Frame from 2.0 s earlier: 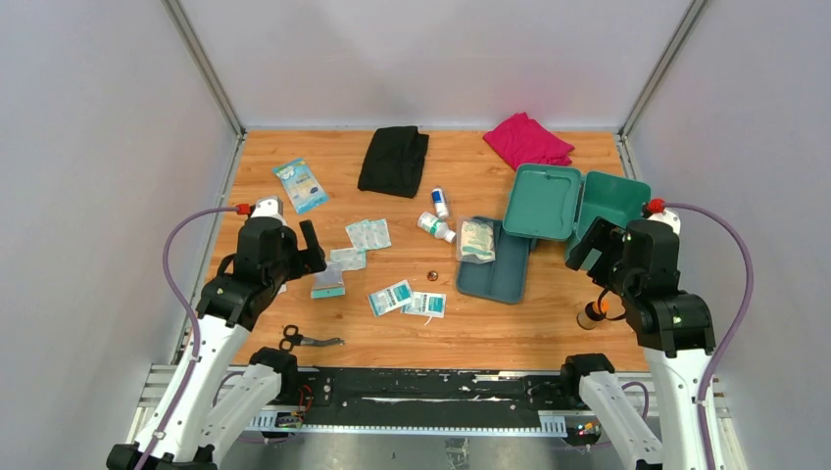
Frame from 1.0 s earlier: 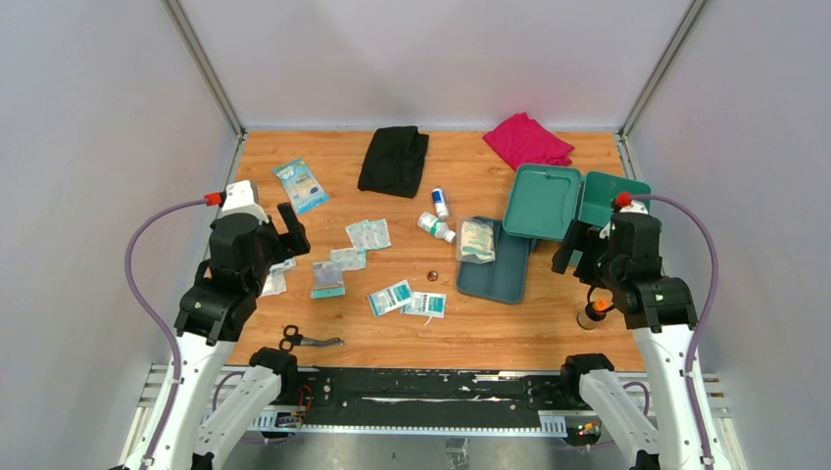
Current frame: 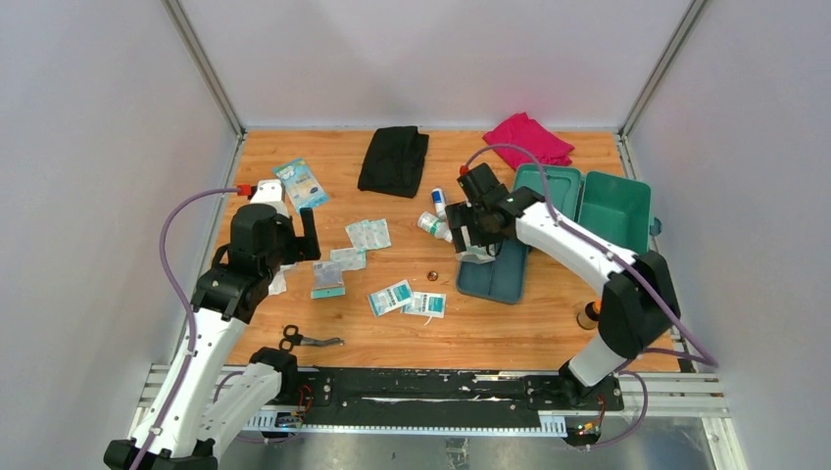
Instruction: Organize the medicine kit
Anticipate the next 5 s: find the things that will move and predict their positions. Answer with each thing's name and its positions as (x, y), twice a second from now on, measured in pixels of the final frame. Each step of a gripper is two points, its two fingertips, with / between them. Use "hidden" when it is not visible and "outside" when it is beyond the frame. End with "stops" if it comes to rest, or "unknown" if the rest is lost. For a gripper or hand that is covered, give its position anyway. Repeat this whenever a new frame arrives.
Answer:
green medicine box with hinged lid: (576, 213) (576, 213) (576, 213) (576, 213) (576, 213) (576, 213) (573, 216) (570, 216) (553, 211) (537, 209) (536, 209)
clear pack of cream gauze: (476, 240) (477, 241) (478, 241) (477, 239) (486, 229) hidden (600, 226) (593, 226) (573, 222) (558, 220) (557, 217)
robot's right gripper: (461, 247)/(494, 238) (448, 248)/(478, 236) (459, 245)/(474, 239) (465, 236)/(467, 236) (483, 215)/(483, 215) (598, 202)/(598, 202) (605, 212)/(610, 214) (589, 207)/(600, 212) (553, 203)/(563, 208) (529, 200)/(537, 207) (553, 173)/(570, 182)

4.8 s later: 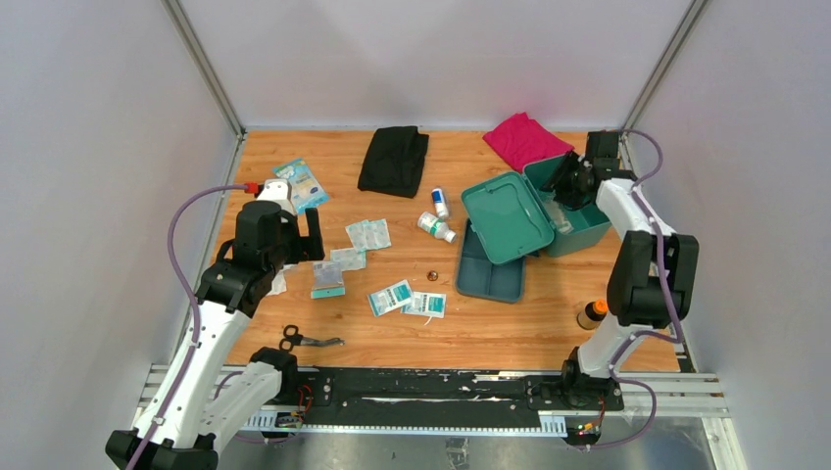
green medicine box with hinged lid: (536, 209) (536, 209) (536, 209) (539, 208) (534, 205) (520, 201) (509, 199) stops
clear pack of cream gauze: (557, 217) (557, 217) (557, 217) (556, 216) (550, 213) (539, 210) (527, 209) (526, 209) hidden hidden hidden
white bottle with green label: (436, 227) (436, 227) (436, 227) (436, 227) (433, 229) (425, 236) (409, 253) (396, 266) (383, 277) stops
robot's left gripper: (278, 240)/(320, 237) (278, 240)/(320, 237) (278, 240)/(320, 237) (278, 240)/(320, 237) (278, 240)/(320, 237) (278, 240)/(320, 237) (278, 240)/(320, 237) (278, 240)/(319, 237) (272, 239)/(315, 235) (278, 246)/(318, 237) (292, 278)/(326, 260)
robot's right gripper: (541, 188)/(554, 197) (536, 178)/(561, 184) (526, 201)/(545, 203) (535, 198)/(541, 200) (531, 185)/(535, 187) (516, 182)/(519, 184) (508, 176)/(521, 183) (523, 165)/(545, 170) (471, 209)/(493, 207) (465, 259)/(486, 255) (473, 269)/(494, 265)

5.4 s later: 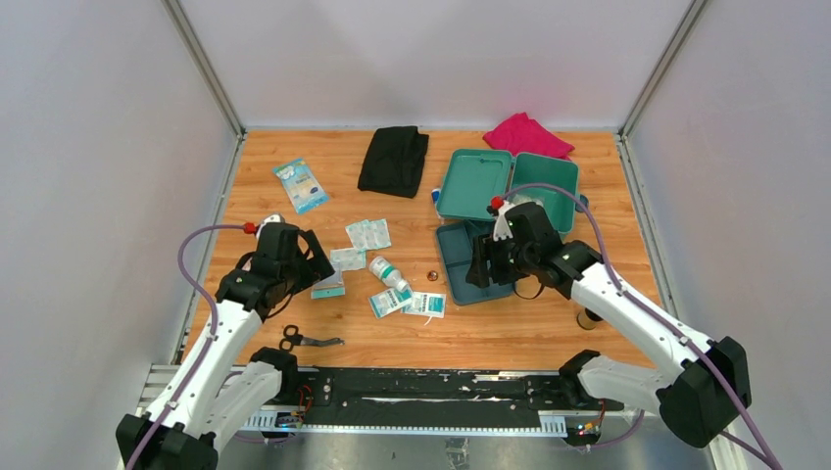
white bottle with green label: (388, 274) (388, 274) (388, 274) (388, 275) (390, 272) (466, 212) (514, 192) (522, 205) (519, 207) stops
robot's left gripper: (295, 284)/(329, 265) (292, 283)/(327, 266) (268, 250)/(309, 238) (255, 253)/(297, 240) (255, 253)/(297, 241) (256, 253)/(298, 241) (258, 253)/(301, 242) stops
robot's right gripper: (467, 278)/(487, 273) (427, 285)/(451, 273) (378, 279)/(403, 263) (373, 281)/(394, 265) (380, 278)/(393, 270) (421, 195)/(437, 192) (525, 174)/(541, 178) (521, 197)/(536, 202) (515, 202)/(537, 208) (526, 181)/(553, 190) (543, 195)/(573, 207)

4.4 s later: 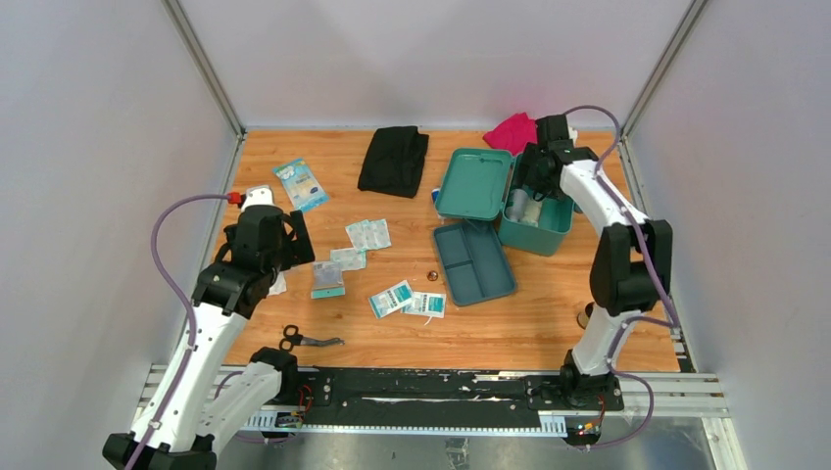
brown bottle with orange cap: (592, 314) (592, 314) (592, 314) (592, 314) (591, 315) (590, 316) (588, 315) (582, 309) (558, 298) (535, 294) (506, 310)
robot's right gripper: (522, 186)/(548, 194) (539, 194)/(569, 206) (581, 215)/(611, 234) (593, 266)/(622, 289) (585, 281)/(611, 304) (585, 285)/(613, 309) (578, 293)/(604, 317) (582, 294)/(599, 308) (557, 282)/(568, 289) (539, 278)/(549, 283) (501, 295)/(512, 294)

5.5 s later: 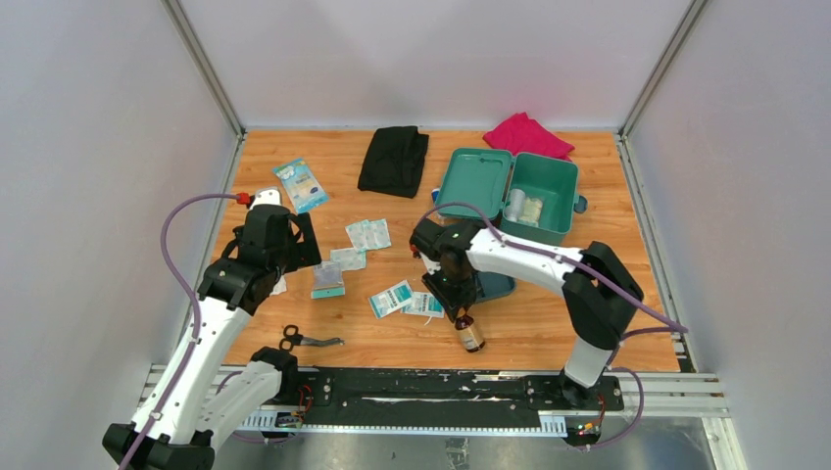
brown bottle with orange cap: (469, 332) (450, 324) (448, 323) (449, 323) (461, 299) (519, 217) (533, 209) (529, 211) (527, 213) hidden hidden
robot's left gripper: (270, 256)/(312, 247) (270, 256)/(312, 247) (270, 256)/(312, 247) (270, 256)/(312, 247) (270, 255)/(312, 246) (274, 255)/(315, 246) (275, 255)/(316, 246) (277, 254)/(318, 246) (279, 253)/(320, 246) (292, 257)/(330, 246) (310, 276)/(346, 267)
robot's right gripper: (453, 319)/(462, 312) (423, 311)/(439, 299) (434, 319)/(456, 304) (442, 329)/(457, 320) (441, 303)/(456, 296) (525, 200)/(542, 203) (524, 207)/(538, 211) (517, 213)/(536, 219) (533, 185)/(556, 191) (479, 260)/(497, 261) (468, 281)/(488, 282)

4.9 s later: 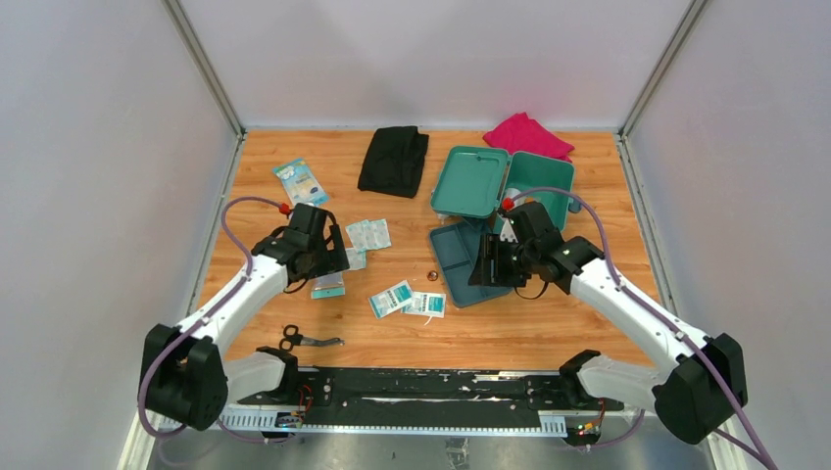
clear pouch with teal strip: (327, 279) (327, 279) (328, 279) (335, 276) (364, 271) (388, 271) (399, 273) (416, 268) (478, 233) (535, 202) (540, 205)
robot's left gripper: (305, 274)/(342, 264) (309, 280)/(344, 272) (316, 277)/(342, 270) (324, 277)/(343, 272) (357, 266)/(373, 260) (389, 272)/(406, 274) (397, 277)/(413, 281) (390, 273)/(419, 281) (354, 264)/(391, 266) (333, 276)/(372, 275) (327, 276)/(367, 275)
robot's right gripper: (470, 282)/(489, 283) (468, 285)/(488, 286) (468, 284)/(487, 286) (469, 282)/(488, 284) (439, 273)/(455, 274) (408, 264)/(424, 269) (406, 268)/(418, 272) (411, 265)/(413, 266) (499, 212)/(502, 213) (542, 183)/(545, 184) (548, 186)/(551, 187)

